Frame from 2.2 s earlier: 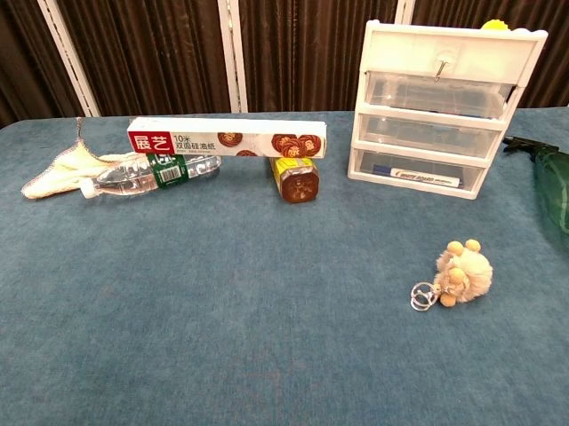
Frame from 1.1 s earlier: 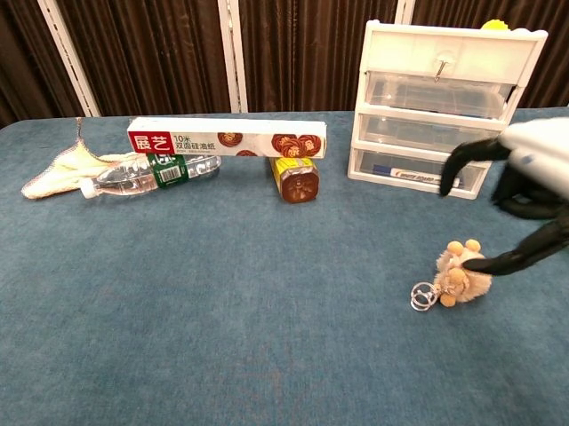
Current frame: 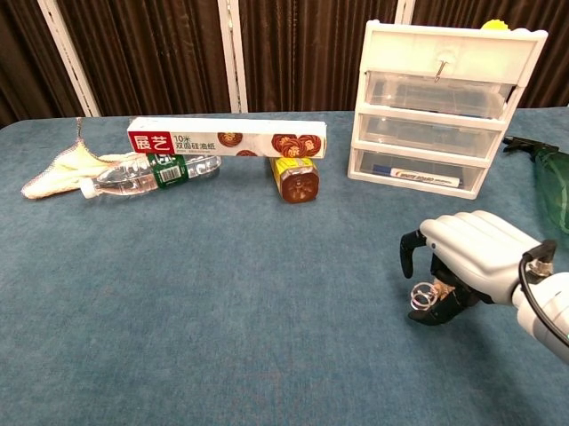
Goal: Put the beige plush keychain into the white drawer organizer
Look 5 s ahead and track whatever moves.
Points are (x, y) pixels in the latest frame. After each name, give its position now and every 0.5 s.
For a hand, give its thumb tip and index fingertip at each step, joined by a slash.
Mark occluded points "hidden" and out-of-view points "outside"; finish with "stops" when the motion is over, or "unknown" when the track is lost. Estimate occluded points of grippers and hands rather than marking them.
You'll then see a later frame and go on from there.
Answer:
beige plush keychain: (460, 274) (463, 278) (465, 282) (467, 284) (467, 284) (467, 284) (468, 284) (468, 284) (468, 284) (463, 279) (441, 257)
right robot hand: (410, 315)/(408, 276) (415, 317)/(416, 285) (422, 317)/(423, 298) (423, 318)/(423, 301) (427, 319)/(423, 296) (431, 320)/(423, 288) (435, 317)/(436, 294) (430, 311)/(436, 298) (429, 308)/(437, 299) (424, 287)/(434, 280) (416, 231)/(426, 225)

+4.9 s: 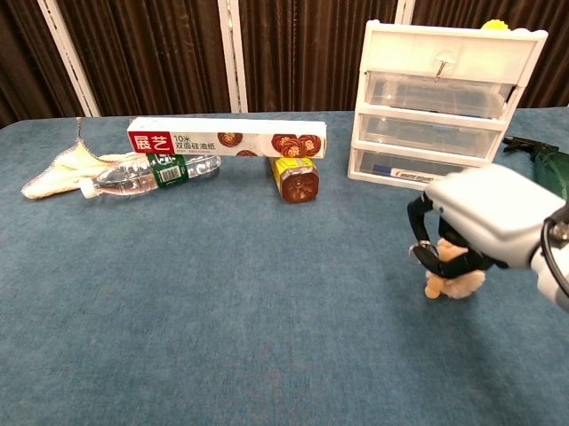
beige plush keychain: (453, 269) (394, 208) (409, 165) (413, 125) (417, 114) (423, 106) (429, 106) (426, 114) stops
right robot hand: (414, 249)/(425, 243) (421, 158)/(430, 153) (427, 116)/(435, 111) (432, 75)/(441, 70) (434, 63)/(443, 59) (440, 52)/(448, 47) (445, 61)/(455, 58) (437, 79)/(445, 75) (437, 92)/(442, 79) (437, 96)/(440, 14) (457, 98)/(476, 0)

